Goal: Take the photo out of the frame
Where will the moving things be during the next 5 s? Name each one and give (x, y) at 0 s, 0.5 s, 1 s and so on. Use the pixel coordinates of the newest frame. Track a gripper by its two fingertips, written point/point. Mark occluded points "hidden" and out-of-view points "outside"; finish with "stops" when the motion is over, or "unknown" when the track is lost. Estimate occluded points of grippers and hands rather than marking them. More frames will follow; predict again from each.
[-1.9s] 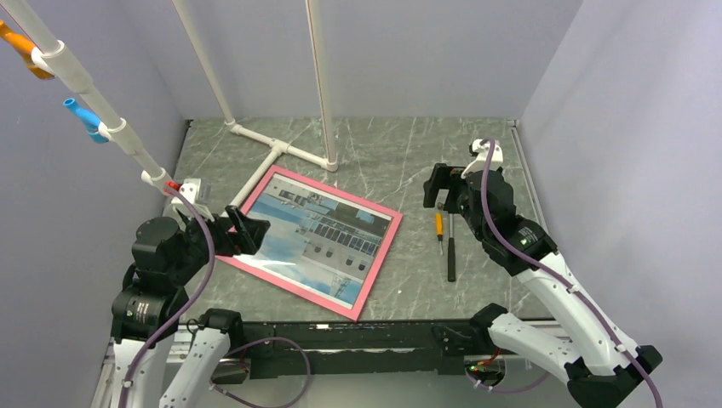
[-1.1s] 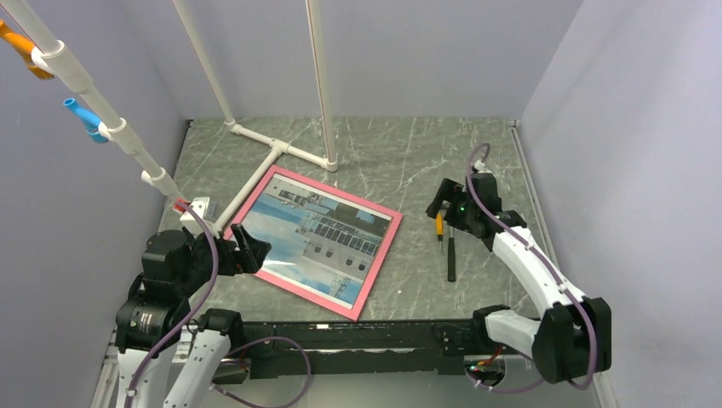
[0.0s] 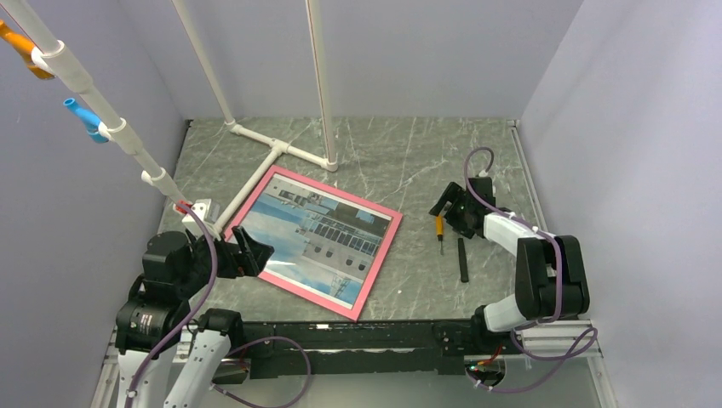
black-handled hammer: (460, 242) (503, 242) (501, 231) (502, 221) (506, 214) (510, 210) stops
robot's left gripper: (241, 246)/(272, 247) (244, 245)/(274, 246) (246, 244)/(276, 245) (246, 247)/(275, 248) (246, 247)/(275, 248) (249, 250)/(277, 249) (253, 256)/(281, 254) (251, 264)/(280, 257) (252, 273)/(279, 261) (270, 281)/(291, 266) (276, 286)/(294, 268)
robot's right gripper: (432, 212)/(454, 227) (468, 212)/(487, 232) (458, 200)/(477, 218) (460, 178)/(477, 198) (475, 168)/(490, 189) (482, 163)/(496, 185) (479, 168)/(497, 187) (410, 180)/(439, 187) (343, 269)/(360, 254) (334, 306)/(343, 291) (332, 314)/(340, 301)

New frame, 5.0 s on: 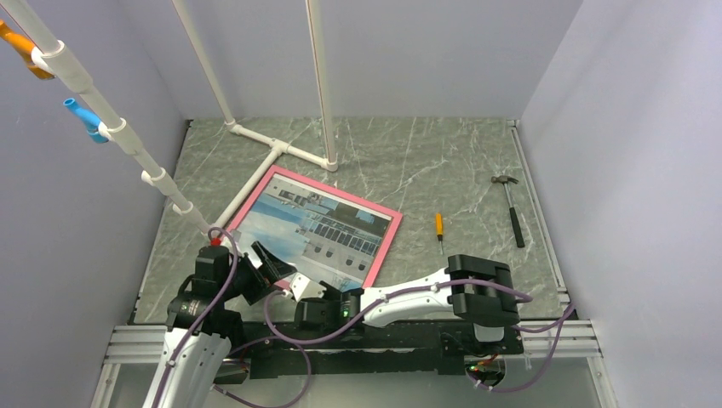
pink picture frame: (311, 238) (311, 238) (311, 238) (307, 238) (305, 238) (304, 238) (299, 239) (296, 240) (294, 240) (293, 238) (291, 219)
robot's left gripper: (276, 286)/(294, 268) (277, 285)/(294, 267) (273, 284)/(289, 263) (275, 289)/(289, 266) (280, 283)/(288, 264) (280, 278)/(282, 271) (271, 275)/(274, 267) (270, 272)/(273, 264) (268, 265)/(271, 257) (267, 263)/(270, 256) (256, 262)/(268, 234)
robot's right gripper: (332, 314)/(340, 301) (334, 313)/(340, 302) (335, 311)/(338, 305) (326, 310)/(330, 303) (323, 307)/(327, 300) (320, 309)/(324, 302) (332, 334)/(343, 295) (336, 322)/(346, 282) (326, 315)/(338, 280) (327, 296)/(331, 285) (342, 265)/(346, 256)

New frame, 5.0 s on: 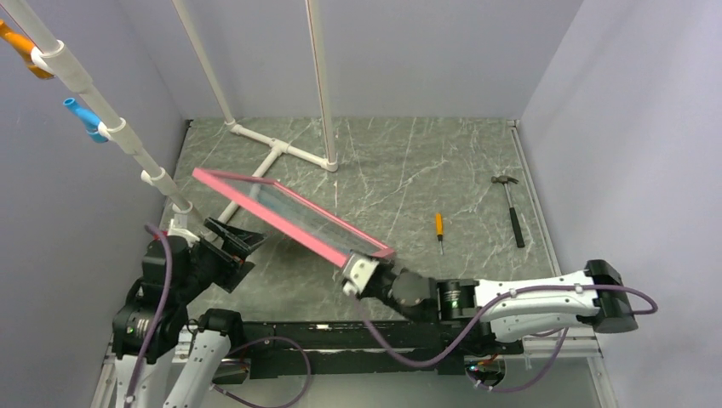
pink picture frame: (291, 218) (304, 200) (311, 197) (316, 208) (313, 215) (308, 222) (305, 242) (298, 247) stops
robot's left gripper: (253, 261)/(266, 234) (213, 261)/(232, 239) (215, 266)/(233, 243) (216, 271)/(234, 247) (217, 273)/(235, 249) (220, 274)/(238, 249) (224, 274)/(242, 250) (224, 275)/(242, 251) (224, 278)/(241, 254) (229, 279)/(247, 257) (245, 275)/(265, 257)
robot's right gripper: (344, 261)/(349, 252) (362, 232)/(367, 224) (362, 219)/(368, 212) (369, 235)/(373, 234) (372, 236)/(376, 237) (374, 238)/(377, 240) (376, 249)/(379, 251) (370, 249)/(373, 252) (368, 243)/(378, 250) (406, 218)/(435, 222) (431, 220)/(451, 223)

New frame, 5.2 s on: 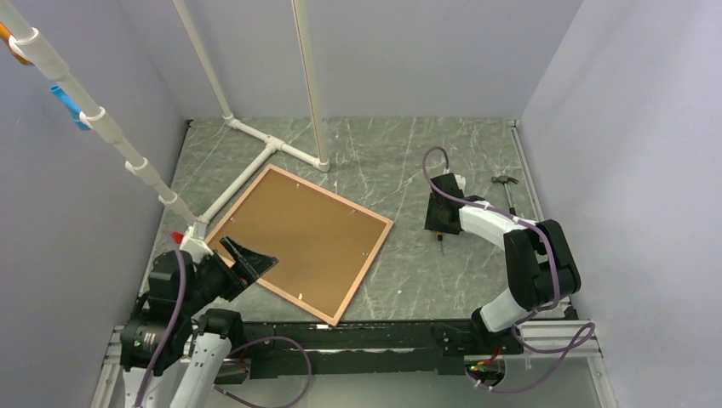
orange screwdriver: (440, 231) (432, 231) (364, 228) (329, 244) (319, 257) (331, 259) (351, 258) (359, 256) (362, 249) (364, 245) hidden
robot's left gripper: (258, 273)/(276, 258) (284, 269)/(296, 257) (312, 272)/(328, 268) (334, 275)/(346, 275) (329, 279)/(330, 280) (333, 301)/(334, 302) (338, 304)/(338, 305) (338, 305)/(339, 306) (306, 279)/(327, 287) (296, 287)/(310, 286) (311, 297)/(312, 297)
robot's right gripper: (432, 227)/(446, 229) (432, 228)/(433, 228) (363, 225)/(364, 225) (325, 245)/(326, 245) (316, 251)/(337, 248) (338, 261)/(343, 247) (332, 283)/(331, 275) (327, 285)/(327, 283) (343, 252)/(346, 250) (363, 244)/(368, 242) (363, 247)/(368, 244)

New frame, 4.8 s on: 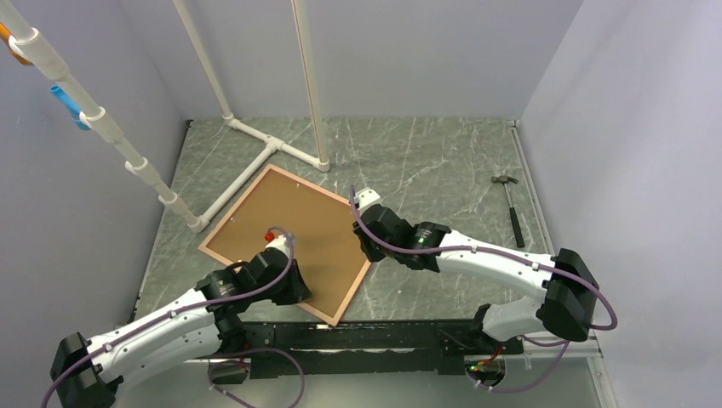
robot's left gripper: (308, 294)/(311, 294) (309, 304)/(309, 304) (310, 305)/(310, 305) (309, 305)/(309, 305) (309, 305)/(309, 305) (304, 301)/(308, 300) (296, 298)/(305, 297) stops
robot's right gripper: (363, 247)/(368, 244) (362, 248)/(367, 245) (363, 251)/(367, 249) (363, 249)/(367, 246) (364, 245)/(368, 242) (363, 237)/(368, 234) (366, 213)/(370, 212) (348, 203)/(352, 201) (346, 202)/(350, 200) (351, 206)/(355, 204) (352, 209)/(356, 207)

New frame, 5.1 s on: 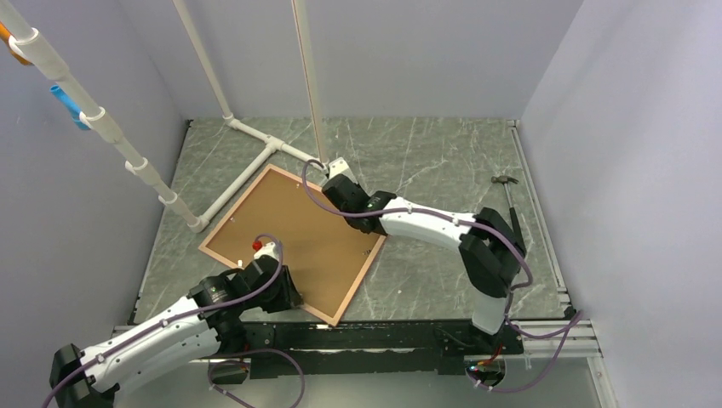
pink picture frame: (298, 241) (298, 241) (298, 241) (298, 241) (298, 241) (298, 241) (298, 242) (298, 243) (298, 243) (318, 240) (340, 246)
robot's left gripper: (295, 302)/(302, 300) (275, 296)/(294, 288) (270, 295)/(280, 287) (274, 294)/(280, 288) (275, 293)/(280, 288) (275, 293)/(280, 288) (275, 293)/(280, 288) (271, 296)/(278, 289) (269, 295)/(277, 288) (296, 290)/(300, 285) (322, 299)/(333, 288)
robot's right gripper: (353, 208)/(357, 205) (328, 240)/(332, 237) (298, 276)/(302, 272) (296, 288)/(300, 283) (294, 294)/(297, 290) (295, 296)/(298, 292) (302, 296)/(306, 291) (319, 286)/(323, 282) (341, 255)/(345, 252) (354, 255)/(358, 252) (358, 250)/(362, 248)

